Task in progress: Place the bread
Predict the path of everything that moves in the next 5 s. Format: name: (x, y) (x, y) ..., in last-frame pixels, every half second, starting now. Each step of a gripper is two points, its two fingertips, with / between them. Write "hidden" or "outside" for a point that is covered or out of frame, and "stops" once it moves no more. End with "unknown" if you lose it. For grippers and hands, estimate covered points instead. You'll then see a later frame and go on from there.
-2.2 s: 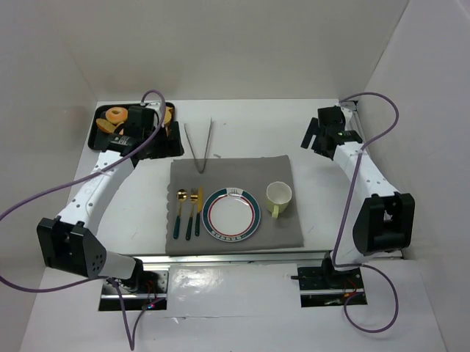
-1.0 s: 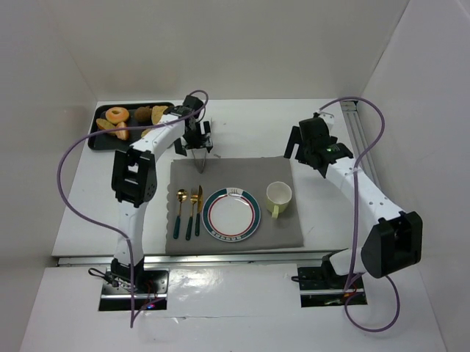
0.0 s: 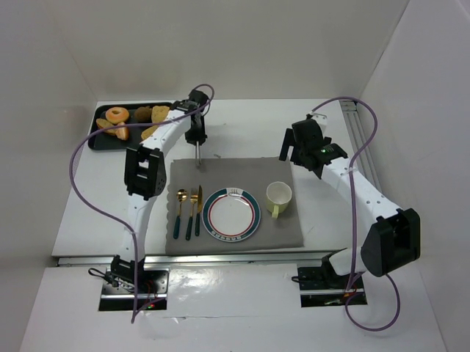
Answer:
metal tongs: (198, 142) (165, 124) (140, 121) (139, 119) (138, 117) (137, 117) (148, 128) (182, 167) (194, 211) (201, 220) (204, 209)
dark brown croissant: (143, 114) hidden hidden (143, 114) (143, 114) (143, 113) (158, 117) (205, 141) (232, 195) (238, 209) (237, 204)
robot's left gripper: (195, 144)/(200, 144) (148, 124)/(156, 122) (137, 132)/(151, 128) (134, 132)/(148, 126) (136, 129)/(149, 123) (136, 128)/(144, 123) (131, 130)/(140, 125) (178, 180)/(188, 181) (193, 220)/(201, 223) (197, 224)/(206, 229) (198, 217)/(208, 223)
robot's right gripper: (286, 155)/(311, 160) (282, 156)/(308, 161) (278, 157)/(304, 161) (277, 159)/(302, 163) (273, 159)/(298, 162) (272, 160)/(297, 162) (267, 162)/(293, 164) (268, 159)/(294, 161) (278, 153)/(304, 156) stops

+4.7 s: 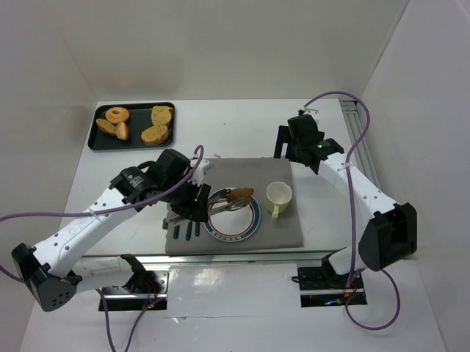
metal tongs: (204, 210) (203, 207) (200, 202) (136, 143) (125, 127) (128, 129) (136, 134) (180, 179) (205, 205) (216, 208) (195, 178)
dark brown croissant: (239, 196) (236, 211) (232, 225) stops
small round orange bun: (122, 131) (122, 131) (122, 131) hidden (123, 132) (126, 131) (136, 120) (198, 163) (229, 191) (240, 206) (240, 206)
oval bread slice: (107, 126) (107, 126) (107, 126) hidden hidden hidden (112, 136) stops
robot's left gripper: (198, 213)/(208, 219) (197, 221)/(210, 228) (192, 203)/(205, 208) (128, 153)/(143, 146) (119, 139)/(133, 132) (125, 143)/(130, 141) (136, 140)/(139, 139) (180, 181)/(183, 181) (210, 217)/(215, 218) (210, 211)/(223, 216) (189, 183)/(203, 185)
robot's right gripper: (280, 152)/(306, 156) (280, 152)/(305, 156) (280, 152)/(305, 156) (271, 154)/(296, 157) (259, 172)/(284, 173) (258, 174)/(283, 175) (254, 175)/(279, 176) (250, 174)/(275, 174) (259, 171)/(284, 171) stops

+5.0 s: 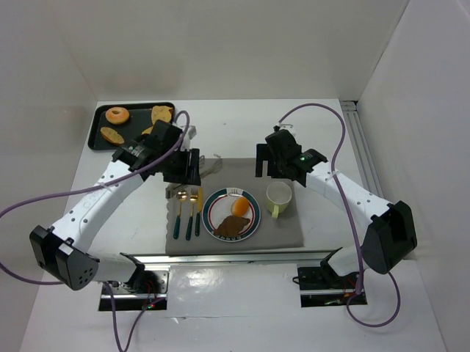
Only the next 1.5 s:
metal tongs: (194, 177) (154, 165) (143, 190) (145, 194)
robot's left gripper: (186, 182)/(201, 183) (146, 173)/(162, 169) (133, 196)/(154, 186) (130, 168)/(152, 157)
robot's right gripper: (259, 171)/(285, 171) (262, 169)/(287, 170) (262, 169)/(287, 170) (268, 166)/(294, 168)

